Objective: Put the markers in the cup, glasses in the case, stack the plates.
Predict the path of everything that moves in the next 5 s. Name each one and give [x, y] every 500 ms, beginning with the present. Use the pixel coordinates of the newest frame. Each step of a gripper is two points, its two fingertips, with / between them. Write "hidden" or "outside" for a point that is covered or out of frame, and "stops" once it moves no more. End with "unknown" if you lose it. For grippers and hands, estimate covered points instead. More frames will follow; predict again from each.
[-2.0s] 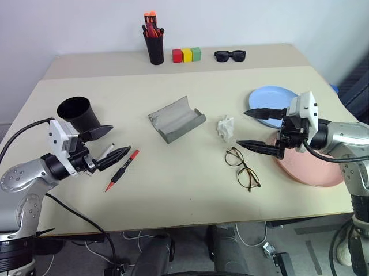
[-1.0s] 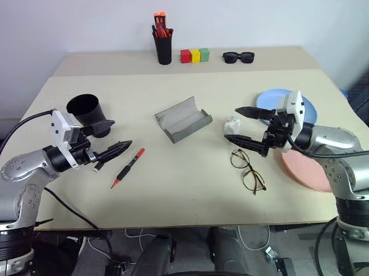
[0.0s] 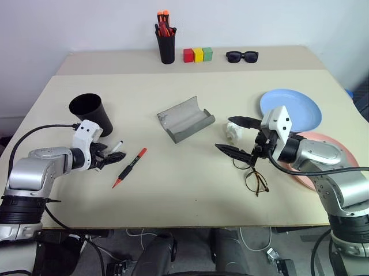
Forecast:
white marker with black cap: [109, 156] [95, 111] [81, 67] [69, 55] hidden hidden hidden hidden hidden hidden hidden
red and black marker: [129, 168] [129, 168] [128, 168] [128, 168] [128, 168] [125, 169] [125, 169] [135, 167] [94, 72] [65, 72] [80, 93]
pink plate: [322, 163] [321, 162] [320, 162] [319, 162] [319, 162] [315, 159] stops
left gripper: [108, 147]/[126, 154] [92, 103]/[106, 108] [77, 60]/[85, 63] [67, 56]/[79, 57] [76, 68]/[100, 74] [125, 127]/[146, 137] [126, 162]/[148, 170] [137, 160]/[142, 162] [91, 69]/[97, 70] [69, 66]/[76, 68] [122, 87]/[134, 93]
right gripper: [228, 118]/[214, 144] [229, 116]/[217, 141] [231, 113]/[219, 138] [232, 111]/[220, 136] [232, 111]/[219, 135] [232, 110]/[219, 135] [232, 112]/[219, 136] [233, 111]/[220, 136] stops

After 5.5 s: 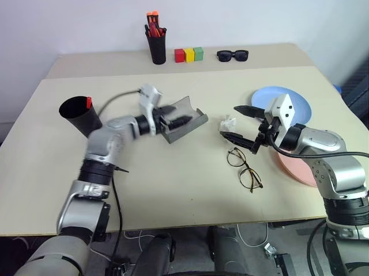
gray glasses case: [179, 120] [185, 122] [179, 130] [175, 137] [172, 144] [172, 146] [174, 146] [174, 146] [171, 147] stops
tortoiseshell eyeglasses: [244, 170] [244, 170] [244, 170] [244, 170] [244, 170] [245, 170] [247, 170] [247, 170] [212, 142] [173, 132] [171, 148]
left gripper: [176, 107]/[193, 118] [187, 126]/[195, 131] [180, 136]/[184, 141] [176, 135]/[178, 147] [171, 133]/[172, 153] [161, 136]/[161, 162] [160, 137]/[161, 164] [159, 138]/[161, 163] [153, 138]/[157, 163] [145, 140]/[151, 164] [142, 138]/[149, 162]
right gripper: [234, 108]/[220, 132] [241, 110]/[225, 134] [243, 111]/[227, 134] [247, 118]/[232, 139] [250, 125]/[236, 145] [254, 148]/[239, 164] [251, 160]/[242, 167] [249, 163]/[244, 166] [217, 136]/[213, 139] [178, 128]/[175, 131] [175, 144]/[172, 147]

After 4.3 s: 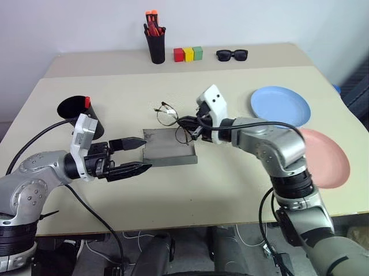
gray glasses case: [170, 147] [168, 147] [170, 147] [170, 148] [170, 148] [170, 153] [172, 159] stops
tortoiseshell eyeglasses: [175, 123] [171, 146] [172, 150] [171, 151] [171, 151] hidden hidden hidden hidden hidden hidden
pink plate: [313, 158] [311, 157] [311, 157] [311, 157] [311, 157] [311, 157] [311, 157] [311, 157] [312, 157] [324, 149] [310, 119]
left gripper: [147, 141]/[152, 165] [142, 139]/[149, 163] [141, 138]/[148, 161] [146, 108]/[151, 116] [151, 110]/[155, 113] [157, 133]/[160, 136] [163, 144]/[167, 147] [163, 124]/[169, 144] [167, 126]/[172, 147] [170, 126]/[173, 147] [169, 124]/[173, 144]
right gripper: [180, 118]/[177, 121] [175, 143]/[172, 146] [175, 146]/[172, 148] [185, 116]/[173, 130] [193, 107]/[177, 126] [196, 109]/[180, 128] [197, 110]/[182, 128] [262, 113]/[243, 127] [280, 144]/[269, 154] [302, 153]/[297, 158] [290, 123]/[286, 127]

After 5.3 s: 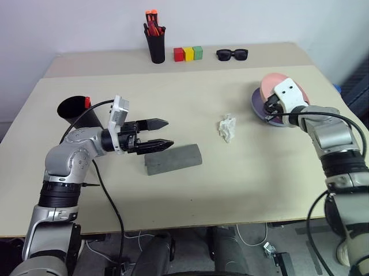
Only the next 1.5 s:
pink plate: [285, 95] [280, 100] stops
crumpled white tissue: [227, 128] [226, 128] [230, 123] [252, 95]
right gripper: [267, 103]/[264, 107] [249, 110]/[238, 118] [236, 113]/[221, 123] [253, 97]/[247, 99]

